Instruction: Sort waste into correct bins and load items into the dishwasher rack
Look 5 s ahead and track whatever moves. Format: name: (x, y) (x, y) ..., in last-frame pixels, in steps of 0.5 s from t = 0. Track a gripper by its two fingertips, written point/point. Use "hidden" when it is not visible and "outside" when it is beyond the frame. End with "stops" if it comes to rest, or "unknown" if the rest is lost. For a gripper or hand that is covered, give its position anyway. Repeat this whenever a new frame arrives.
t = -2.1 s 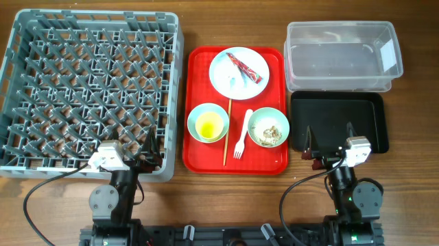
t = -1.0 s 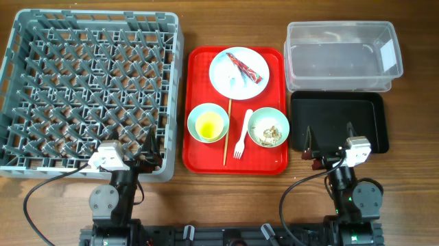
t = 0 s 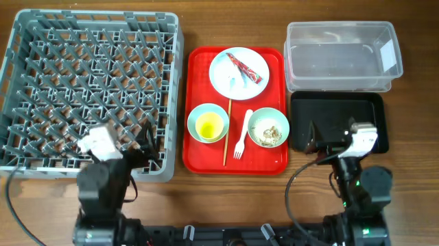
crumpled white napkin: (232, 75) (232, 75) (232, 75) (232, 75) hidden hidden hidden hidden (308, 51) stops
red wrapper: (244, 68) (244, 68) (244, 68) (244, 68) hidden hidden (243, 69) (243, 69) (263, 66) (315, 59) (331, 61)
robot's left gripper: (114, 128)/(148, 123) (110, 128)/(145, 119) (115, 136)/(150, 126) stops
robot's right gripper: (312, 121)/(349, 119) (311, 97)/(349, 95) (306, 101)/(343, 98) (279, 71)/(313, 64) (219, 66)/(245, 64) (237, 82)/(237, 82) (310, 26)/(345, 38) (233, 74)/(256, 59) (249, 78)/(251, 77) (312, 42)/(316, 44) (304, 66)/(335, 78)

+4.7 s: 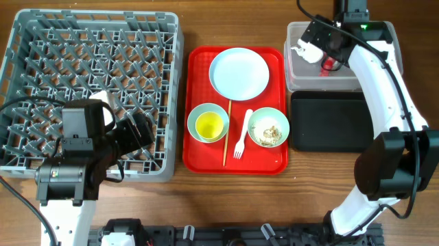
green bowl: (268, 127) (268, 127) (269, 128) (287, 115) (311, 104) (319, 106) (331, 91) (335, 84) (325, 77) (276, 75) (236, 73)
rice and food scraps: (269, 133) (269, 133) (269, 134) (288, 121) (316, 113) (326, 125) (333, 124) stops
robot's right gripper: (312, 34)/(342, 51) (270, 98)/(300, 103) (238, 124)/(250, 126) (253, 107)/(253, 107) (300, 103)/(301, 103) (330, 91)/(330, 91) (343, 76)/(343, 76) (344, 74)/(344, 74) (340, 77)/(340, 77) (286, 71)/(287, 71) (224, 80)/(224, 80)

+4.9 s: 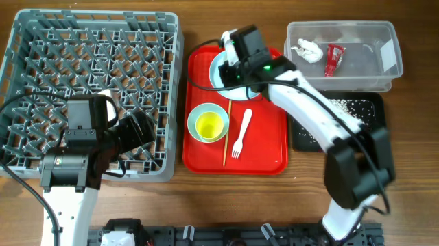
yellow cup: (209, 126) (209, 126) (214, 122) (214, 96) (211, 83) (208, 80) (206, 73) (204, 69) stops
robot's left gripper: (117, 136)/(151, 123) (117, 136)/(151, 123) (117, 136)/(151, 123) (119, 135)/(153, 122) (183, 76)/(197, 82) (196, 81)/(194, 100) (196, 73)/(201, 88) (196, 72)/(200, 84) (185, 65)/(191, 78) (186, 63)/(190, 84) (193, 67)/(196, 83)
robot's right gripper: (226, 71)/(226, 71) (217, 83)/(236, 75) (224, 120)/(232, 119) (225, 114)/(225, 114) (223, 80)/(223, 80) (219, 77)/(219, 77) (218, 71)/(218, 72) (218, 71)/(218, 71) (218, 71)/(218, 71) (218, 72)/(218, 72) (215, 75)/(215, 75)

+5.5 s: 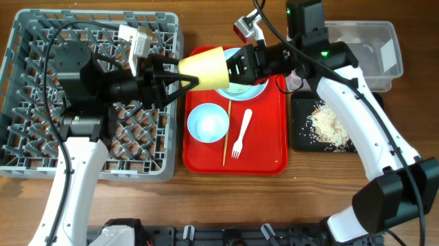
yellow cup: (204, 70) (152, 101) (126, 129) (123, 139) stops
light blue bowl: (208, 123) (208, 123) (208, 123) (208, 123) (208, 123) (208, 123) (208, 123) hidden hidden (139, 77) (131, 82)
robot's left gripper: (193, 68)/(196, 80) (155, 91)/(166, 87) (106, 140)/(122, 131) (113, 136)/(125, 130) (103, 125)/(116, 118) (102, 133)/(134, 117) (210, 104)/(241, 112) (224, 130)/(224, 130) (169, 73)/(169, 73) (142, 69)/(142, 69) (125, 78)/(125, 71)
robot's right gripper: (215, 74)/(215, 76) (249, 84)/(258, 87) (299, 92)/(312, 96) (299, 94)/(313, 97) (299, 94)/(313, 97) (297, 95)/(316, 99) (317, 90)/(350, 104) (316, 92)/(350, 106) stops

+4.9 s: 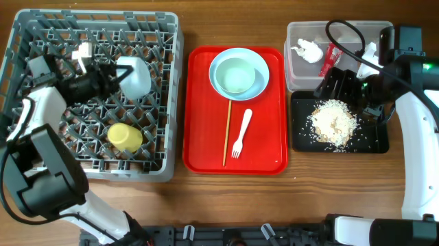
green bowl: (235, 75) (235, 75) (235, 75) (235, 75) (217, 65) (154, 33) (142, 48) (136, 52) (133, 52) stops
light blue bowl: (134, 77) (125, 93) stops
wooden chopstick: (227, 132) (227, 132) (227, 132) (225, 132) (218, 134) (215, 134) (215, 134) (215, 134) (215, 134) (215, 134) (209, 134)
light blue plate: (239, 73) (239, 73) (239, 73) (238, 74) (233, 76) stops
robot's left gripper: (133, 71)/(133, 69) (91, 86)/(99, 69) (185, 45)/(222, 46) (241, 80)/(260, 86) (242, 83)/(242, 83) (162, 26)/(162, 26) (140, 38)/(140, 36) (96, 62)/(101, 40) (182, 103)/(216, 102) (206, 131)/(225, 135) (210, 140)/(210, 140)
robot's right gripper: (316, 93)/(350, 107) (316, 93)/(349, 108) (320, 97)/(354, 112) (324, 100)/(360, 114) stops

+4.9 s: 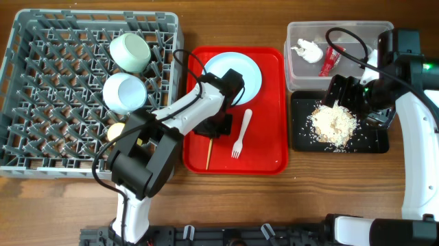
wooden chopstick: (212, 135) (198, 134) (162, 90) hidden hidden hidden hidden hidden hidden hidden hidden
white plastic fork: (241, 133) (242, 138) (242, 138) (242, 138) (242, 138) (240, 137) (236, 139) (177, 107) (149, 85) (151, 90) (152, 92)
robot's left gripper: (212, 138)/(212, 138) (198, 137)/(198, 137) (162, 87)/(162, 87) (147, 93)/(173, 90) (232, 129)/(257, 137) (239, 138)/(243, 139) (236, 142)/(237, 142) (196, 101)/(196, 101) (147, 79)/(155, 79) (202, 73)/(227, 77) (233, 102)/(250, 111)

